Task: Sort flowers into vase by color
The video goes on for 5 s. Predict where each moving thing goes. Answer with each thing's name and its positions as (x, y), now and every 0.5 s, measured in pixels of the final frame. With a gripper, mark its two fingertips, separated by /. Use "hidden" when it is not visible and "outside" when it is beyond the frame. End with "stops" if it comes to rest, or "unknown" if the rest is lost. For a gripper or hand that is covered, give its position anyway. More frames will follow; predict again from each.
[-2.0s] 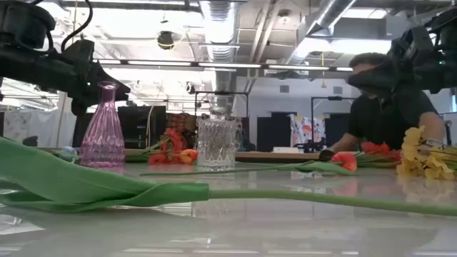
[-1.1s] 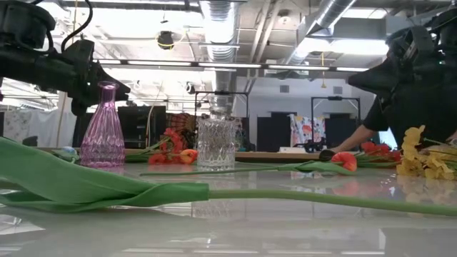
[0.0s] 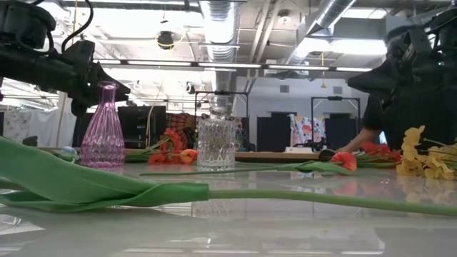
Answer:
robot's left gripper: (127, 98)/(129, 93) (127, 100)/(129, 92) (129, 89)/(130, 81) (128, 85)/(130, 80) (129, 90)/(130, 84) (129, 93)/(130, 86) (129, 92)/(130, 85) (129, 94)/(130, 87) (128, 96)/(130, 88) (128, 96)/(130, 89) (125, 102)/(127, 94)
robot's right gripper: (347, 87)/(347, 89) (347, 87)/(347, 89) (347, 56)/(346, 60) (324, 62)/(325, 65) (310, 105)/(312, 106) (320, 131)/(333, 135) (328, 159)/(340, 162) (328, 165)/(335, 168) (316, 144)/(317, 144) (313, 126)/(317, 128) (314, 153)/(332, 159)

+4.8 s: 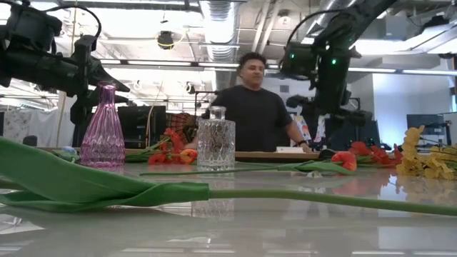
red flower bunch: (366, 156) (366, 156) (363, 156) (304, 80) hidden hidden (122, 9) (118, 16) (103, 15) (107, 38) (109, 44)
robot's left gripper: (127, 98)/(128, 91) (124, 104)/(126, 96) (124, 106)/(126, 97) (124, 106)/(126, 98) (124, 108)/(126, 100) (124, 108)/(126, 101) (124, 106)/(125, 98) (123, 106)/(125, 98) (123, 106)/(125, 98) (123, 106)/(125, 99) (118, 117)/(121, 111)
robot's right gripper: (313, 141)/(326, 146) (318, 162)/(333, 169) (325, 163)/(325, 163) (280, 84)/(280, 84) (217, 32)/(218, 33) outside (122, 19)/(122, 19) (117, 36)/(117, 36) (108, 36)/(113, 44) (138, 49)/(143, 61) (219, 39)/(218, 53)

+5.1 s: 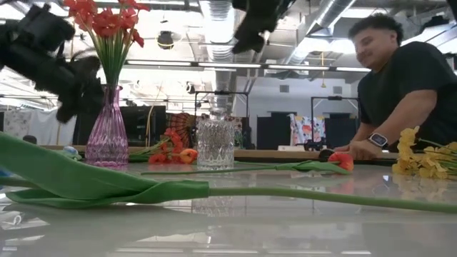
red flower bunch: (157, 150) (157, 150) (157, 150) (159, 149) (164, 124) (157, 61) hidden hidden hidden hidden (184, 1)
robot's left gripper: (115, 115)/(118, 110) (111, 131)/(115, 130) (120, 146)/(120, 146) (109, 165)/(109, 166) (134, 132)/(134, 132) (140, 68)/(140, 68) outside outside outside outside (181, 8)/(180, 0)
robot's right gripper: (237, 39)/(234, 54) (237, 49)/(238, 64) (246, 44)/(245, 61) (253, 45)/(250, 62) (258, 46)/(255, 63) (255, 36)/(253, 54) (247, 30)/(246, 49) outside outside/(186, 10) outside/(179, 11) (179, 10)/(179, 11)

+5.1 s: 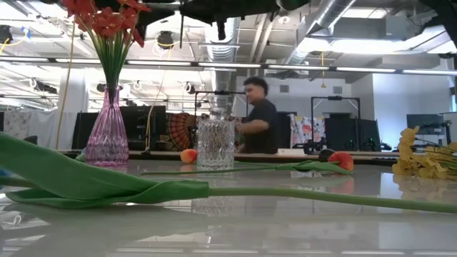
pink glass vase: (108, 132) (108, 132) (108, 132) (108, 132) (108, 132) (101, 132) (93, 131) (92, 131) (96, 131) (100, 131) (111, 132)
red flower bunch: (109, 44) (109, 44) (109, 44) (109, 44) (109, 44) (102, 44) (98, 43) (96, 43) (95, 44) (99, 45) (107, 45)
red flower bunch: (184, 1) (189, 9) (181, 20) (177, 20) (171, 17) (160, 13) (142, 10) (128, 10) (121, 13) (122, 13) (134, 7)
robot's left gripper: (174, 11)/outside (123, 49)/(129, 41) (100, 88)/(108, 86) (99, 99)/(106, 98) (100, 101)/(108, 100) stops
robot's right gripper: (180, 7)/(180, 8) (179, 24)/(179, 25) (155, 37)/(155, 39) (153, 44)/(153, 45) (146, 40)/(146, 41) (133, 49)/(134, 50) (126, 52)/(126, 53) (115, 37)/(116, 38) (114, 39)/(114, 39) (118, 28)/(119, 29) (125, 37)/(126, 38)

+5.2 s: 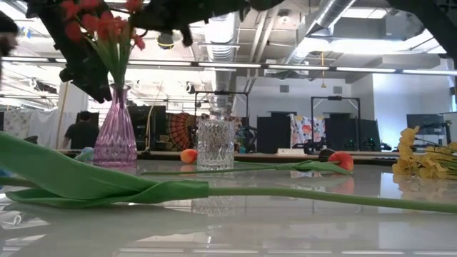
pink glass vase: (116, 132) (116, 132) (118, 132) (120, 132) (122, 131) (125, 131) stops
red flower bunch: (109, 45) (109, 46) (111, 45) (113, 45) (115, 45) (120, 46) stops
red flower bunch: (139, 4) (144, 4) (140, 10) (136, 16) (136, 24) (140, 33) (142, 37) stops
red tulip: (296, 167) (296, 167) (296, 167) (296, 167) (296, 167) (296, 167) (296, 167) (296, 167) (296, 167) (285, 99) (248, 16)
robot's left gripper: (104, 101)/(110, 99) (104, 101)/(110, 99) (104, 101)/(110, 99) (104, 101)/(110, 99) (104, 101)/(110, 99) (104, 101)/(111, 99) (104, 101)/(111, 99) (104, 101)/(111, 100) (105, 101)/(111, 100) (104, 100)/(111, 100) (96, 78)/(104, 79)
robot's right gripper: (131, 23)/(132, 23) (141, 25)/(141, 25) (125, 28)/(126, 28) (126, 39)/(127, 39) (131, 71)/(133, 72) (146, 73)/(157, 81) (238, 76)/(241, 90) (274, 144)/(276, 151) (286, 177)/(282, 175) (266, 71)/(265, 71) (231, 20)/(230, 20)

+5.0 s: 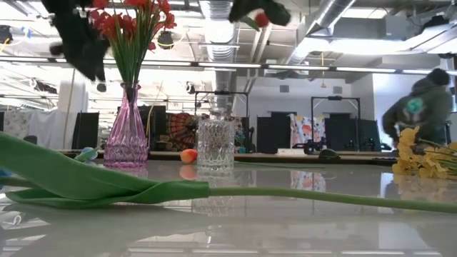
robot's left gripper: (96, 78)/(104, 79) outside outside outside outside outside outside outside outside outside outside
robot's right gripper: (231, 20)/(230, 20) outside outside outside outside outside outside outside outside outside outside

